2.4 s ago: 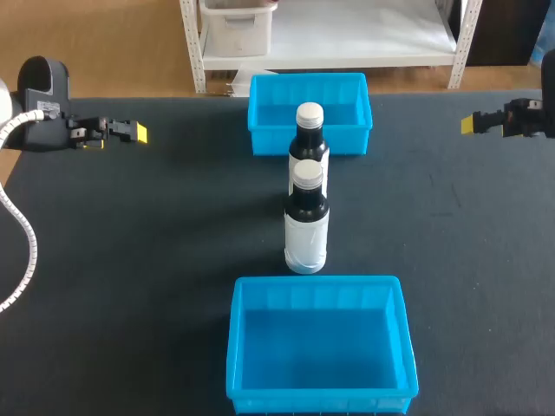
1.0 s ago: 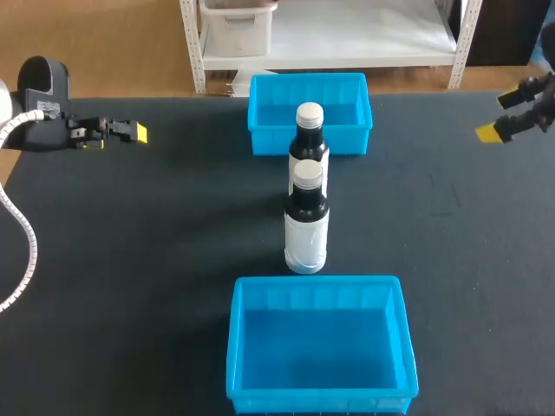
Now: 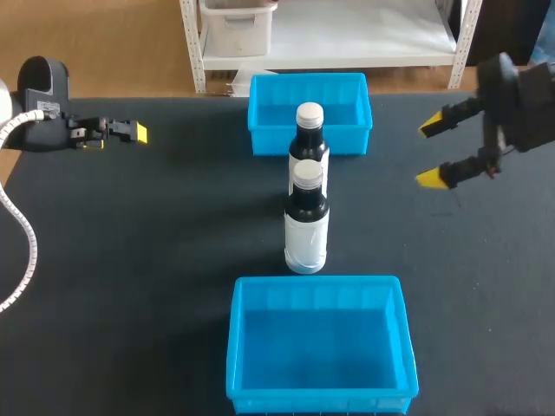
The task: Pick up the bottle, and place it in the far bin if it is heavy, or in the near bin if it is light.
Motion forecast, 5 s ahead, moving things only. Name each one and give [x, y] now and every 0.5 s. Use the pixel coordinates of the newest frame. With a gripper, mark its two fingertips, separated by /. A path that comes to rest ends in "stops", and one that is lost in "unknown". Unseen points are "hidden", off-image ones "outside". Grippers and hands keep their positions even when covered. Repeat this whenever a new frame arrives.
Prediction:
dark bottle with white label and cap: [307, 219] [307, 219] [307, 219] [307, 219] [307, 219] [307, 219] [308, 222] [312, 218] [338, 198] [371, 179] [367, 188]
robot's right gripper: [422, 178]/[424, 133] [372, 198]/[369, 154] [336, 211]/[330, 170] [317, 218]/[311, 179] [302, 219]/[299, 181] [301, 213]/[299, 185] [301, 207]/[299, 189] [305, 201]/[304, 183] [332, 180]/[332, 162] [367, 158]/[369, 140] [392, 147]/[394, 127]

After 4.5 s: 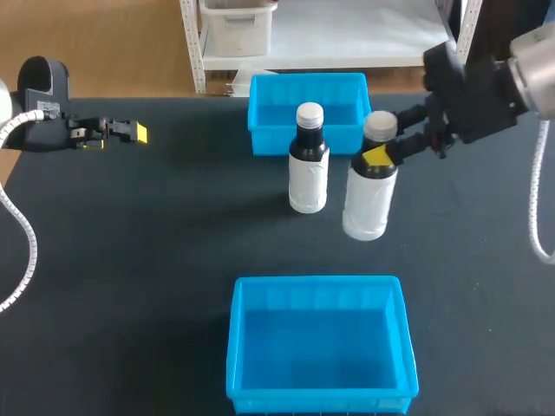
dark bottle with white label and cap: [371, 179] [367, 188] [362, 198] [336, 228] [299, 276] [282, 301] [283, 313] stops
robot's right gripper: [367, 158]/[369, 140] [392, 147]/[394, 127] [379, 161]/[378, 137] [333, 213]/[324, 185] [294, 263]/[283, 236] [278, 288]/[265, 263] [280, 303]/[266, 277] [285, 311]/[261, 272] [331, 275]/[302, 229] [389, 178]/[383, 139] [361, 156]/[360, 120]

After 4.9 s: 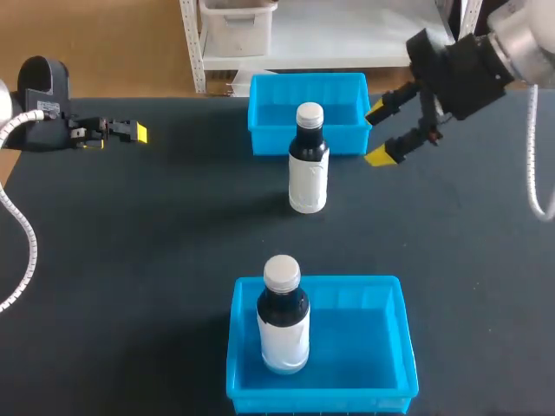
dark bottle with white label and cap: [309, 160] [309, 160] [309, 160] [309, 162] [315, 159] [337, 142] [378, 129] [424, 129] [440, 154] [417, 203] [381, 261]
robot's right gripper: [370, 160]/[369, 123] [331, 154]/[330, 121] [315, 154]/[313, 124] [305, 152]/[304, 130] [305, 144]/[305, 130] [332, 122]/[332, 108] [370, 104]/[371, 89] [426, 106]/[426, 88] [452, 136]/[448, 113] [418, 193]/[408, 167] [384, 248]/[368, 222]

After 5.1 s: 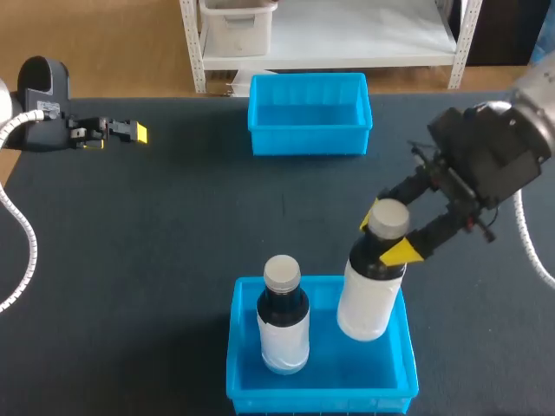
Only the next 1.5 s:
dark bottle with white label and cap: [374, 272] [370, 283] [367, 294] [363, 305]
robot's right gripper: [381, 257]/[364, 231] [372, 283]/[354, 257] [368, 296]/[351, 272] [371, 306]/[345, 269]

